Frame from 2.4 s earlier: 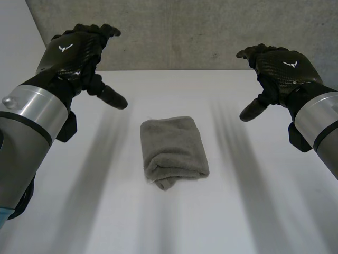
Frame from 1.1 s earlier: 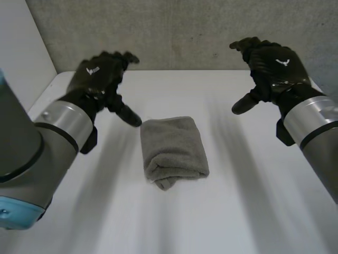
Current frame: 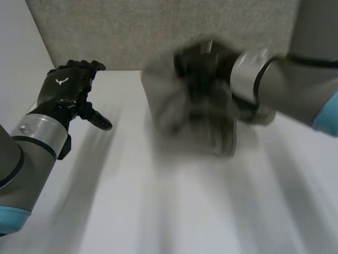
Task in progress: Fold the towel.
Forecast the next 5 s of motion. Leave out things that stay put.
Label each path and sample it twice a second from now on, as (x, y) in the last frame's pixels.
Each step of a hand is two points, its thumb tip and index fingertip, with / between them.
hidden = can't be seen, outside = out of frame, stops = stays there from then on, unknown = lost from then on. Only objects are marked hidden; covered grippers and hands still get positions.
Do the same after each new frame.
gray towel: (198, 101) (198, 101) (191, 147) (164, 128) (138, 109) (111, 90) (154, 114) (168, 124) (169, 126) (170, 134) (172, 144)
left hand: (110, 127)/(104, 68) (109, 126)/(103, 67) (132, 146)/(135, 89) outside outside outside (132, 20)/(129, 8) (165, 41)/(168, 19) (168, 42)/(170, 21) (165, 30)/(167, 15) (159, 8)/(160, 2)
right hand: (190, 101)/(180, 74) (198, 57)/(185, 37) (240, 138)/(213, 88) (243, 143)/(217, 95) (246, 149)/(221, 102) (249, 155)/(226, 109) (243, 137)/(232, 85) (221, 134)/(216, 115) (215, 134)/(208, 88) (210, 139)/(207, 96) (205, 148)/(210, 127)

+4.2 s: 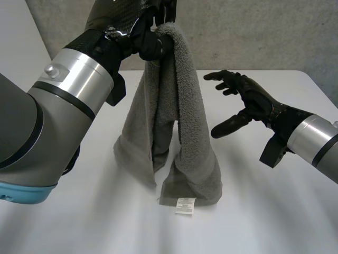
gray towel: (169, 127) (171, 138) (173, 146) (176, 146) (181, 151) (199, 142) (189, 175) (169, 146) (160, 140) (168, 147) (169, 143)
left hand: (169, 42)/(171, 22) (163, 21)/(164, 10) (161, 18)/(160, 0) (174, 88)/(168, 19) (166, 141)/(172, 101) (168, 146)/(173, 124) (162, 151)/(168, 130) (161, 105)/(174, 73) (165, 102)/(177, 68) (181, 113)/(195, 80) (181, 102)/(193, 70)
right hand: (213, 134)/(205, 77) (208, 143)/(208, 108) (205, 148)/(211, 131) (206, 138)/(212, 119) (208, 129)/(207, 106) (239, 92)/(223, 78) (237, 68)/(234, 62) (213, 157)/(200, 101) (201, 169)/(201, 120) (203, 156)/(212, 109) (197, 149)/(210, 121)

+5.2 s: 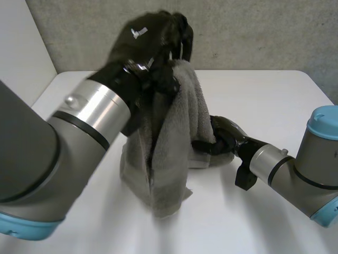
gray towel: (167, 138) (156, 124) (147, 103) (147, 119) (157, 162) (164, 186) (161, 175) (157, 155) (153, 155) (145, 177) (145, 177)
left hand: (175, 89)/(186, 60) (155, 58)/(160, 33) (140, 19)/(138, 0) (145, 48)/(144, 28) (147, 103)/(153, 57) (136, 181)/(150, 122) (128, 179)/(141, 137) (128, 123)/(132, 102) (111, 113)/(110, 70) (110, 126)/(109, 59) (126, 154)/(130, 101)
right hand: (194, 144)/(206, 127) (200, 141)/(209, 130) (214, 139)/(215, 133) (225, 134)/(222, 98) (240, 131)/(230, 79) (232, 179)/(208, 133) (221, 173)/(199, 142) (219, 108)/(209, 95) (217, 111)/(201, 73) (243, 111)/(235, 54) (248, 124)/(238, 73)

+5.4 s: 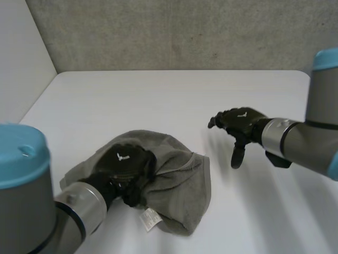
gray towel: (145, 177) (151, 175) (157, 174) (158, 173) (158, 172) (162, 171) (169, 172) (171, 171) (161, 112) (146, 29) (156, 137)
left hand: (142, 201)/(152, 177) (129, 187)/(138, 165) (117, 174)/(123, 153) (123, 166)/(129, 148) (129, 158)/(134, 142) (125, 154)/(131, 141) (116, 167)/(123, 145) (114, 167)/(120, 137) (105, 140)/(109, 121) outside (103, 154)/(112, 140)
right hand: (235, 166)/(210, 126) (218, 173)/(197, 137) (200, 179)/(184, 148) (197, 172)/(183, 149) (194, 166)/(182, 149) (207, 158)/(194, 146) (229, 155)/(213, 143) (234, 158)/(218, 146) (243, 153)/(226, 142) outside (237, 150)/(224, 137)

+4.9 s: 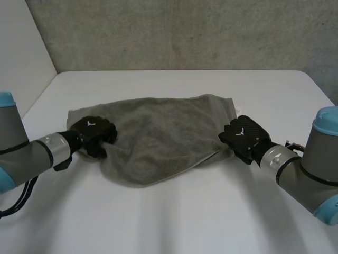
gray towel: (157, 137) (153, 141) (154, 141) (154, 141) (154, 141) (154, 141) (154, 140) (156, 134) (167, 149) (168, 150) (168, 133)
left hand: (104, 155)/(113, 141) (101, 149)/(110, 135) (98, 151)/(110, 128) (93, 134)/(106, 97) (111, 167)/(123, 130) (110, 157)/(118, 137) (105, 145)/(109, 133) (93, 118)/(93, 107) (92, 154)/(94, 141) (92, 161)/(95, 146) (93, 130)/(94, 117)
right hand: (235, 152)/(222, 139) (246, 143)/(233, 129) (246, 147)/(233, 132) (247, 148)/(233, 132) (245, 152)/(232, 138) (244, 155)/(231, 140) (244, 155)/(231, 141) (261, 121)/(252, 105) (258, 148)/(248, 135) (256, 151)/(246, 139) (258, 112)/(250, 98)

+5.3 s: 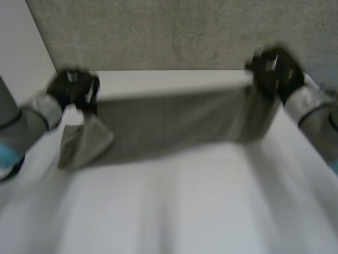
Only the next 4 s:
gray towel: (168, 123) (161, 48) (170, 110) (176, 125) (177, 125) (178, 113) (184, 142) (180, 144) (177, 137)
left hand: (93, 111)/(93, 99) (86, 34)/(88, 23) (92, 130)/(99, 116) (92, 151)/(99, 135) (87, 147)/(94, 133) (58, 104)/(60, 92) (67, 135)/(66, 125) (79, 131)/(81, 119) (89, 119)/(91, 108)
right hand: (260, 89)/(252, 74) (258, 49)/(247, 31) (246, 138)/(233, 124) (261, 151)/(249, 137) (270, 146)/(261, 134) (293, 103)/(284, 89) (301, 141)/(286, 128) (271, 126)/(259, 115) (255, 118)/(246, 107)

